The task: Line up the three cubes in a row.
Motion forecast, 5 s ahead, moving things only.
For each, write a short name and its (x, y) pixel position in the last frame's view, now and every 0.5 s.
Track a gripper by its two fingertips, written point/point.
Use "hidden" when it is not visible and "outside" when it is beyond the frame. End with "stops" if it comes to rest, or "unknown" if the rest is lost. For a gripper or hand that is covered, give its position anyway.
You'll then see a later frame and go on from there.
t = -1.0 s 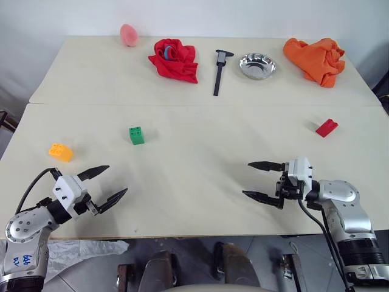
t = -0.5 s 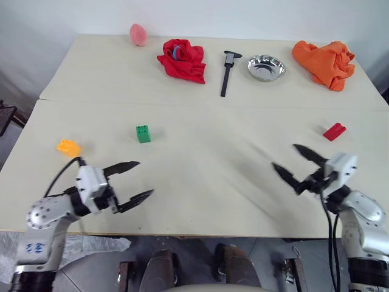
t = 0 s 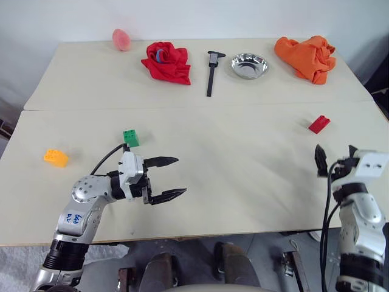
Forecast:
red toy block: (319, 124) (324, 126) (323, 125) (291, 136) (251, 149) (226, 159) (226, 160) (226, 160) (229, 160) (232, 161) (234, 161)
green toy block: (131, 138) (134, 137) (134, 137) (134, 137) (134, 137) (134, 137) (134, 137) (134, 137) (138, 136) (143, 137) (157, 147)
yellow toy block: (56, 158) (60, 155) (58, 156) (59, 155) (59, 155) (58, 155) (58, 155) (58, 156) (63, 153) (66, 151) (70, 149)
left gripper: (179, 159)/(187, 189) (179, 162)/(188, 192) (177, 160)/(187, 189) (164, 165)/(175, 193) (149, 171)/(159, 199) (132, 173)/(146, 200) (111, 167)/(133, 182) (89, 161)/(120, 165) (114, 147)/(142, 148) (132, 136)/(156, 136) (151, 142)/(161, 152)
right gripper: (350, 145)/(318, 144) (345, 114)/(320, 111) (337, 127)/(311, 120) (296, 134)/(286, 134) (252, 143)/(248, 151) (228, 149)/(228, 163) (242, 144)/(241, 165) (257, 139)/(254, 167) (251, 142)/(249, 171) (249, 146)/(247, 175) (259, 154)/(255, 182)

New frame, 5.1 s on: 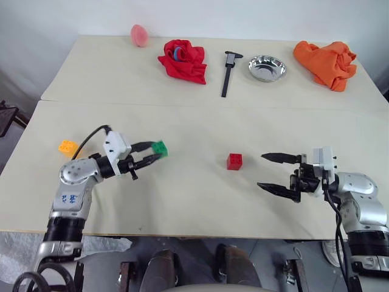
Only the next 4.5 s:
red toy block: (235, 161) (233, 161) (232, 161) (233, 161) (233, 161) (227, 161) stops
green toy block: (160, 149) (189, 158) (190, 158) (190, 158) (191, 159) (185, 159) stops
yellow toy block: (70, 149) (67, 150) (66, 150) (66, 150) (67, 150) (58, 154) (72, 155) (137, 165) (148, 154) (146, 154)
left gripper: (154, 143)/(162, 155) (189, 149)/(190, 164) (179, 146)/(183, 167) (96, 151)/(120, 166) (9, 197)/(44, 189) (32, 156)/(59, 159) (65, 152)/(80, 157) (137, 157)/(139, 170) (150, 144)/(152, 160) (150, 139)/(153, 163)
right gripper: (261, 156)/(257, 183) (272, 164)/(266, 192) (266, 162)/(260, 190) (241, 153)/(239, 183) (225, 151)/(225, 183) (227, 152)/(226, 185) (232, 151)/(228, 182) (246, 145)/(240, 176) (251, 149)/(245, 180) (254, 150)/(247, 181)

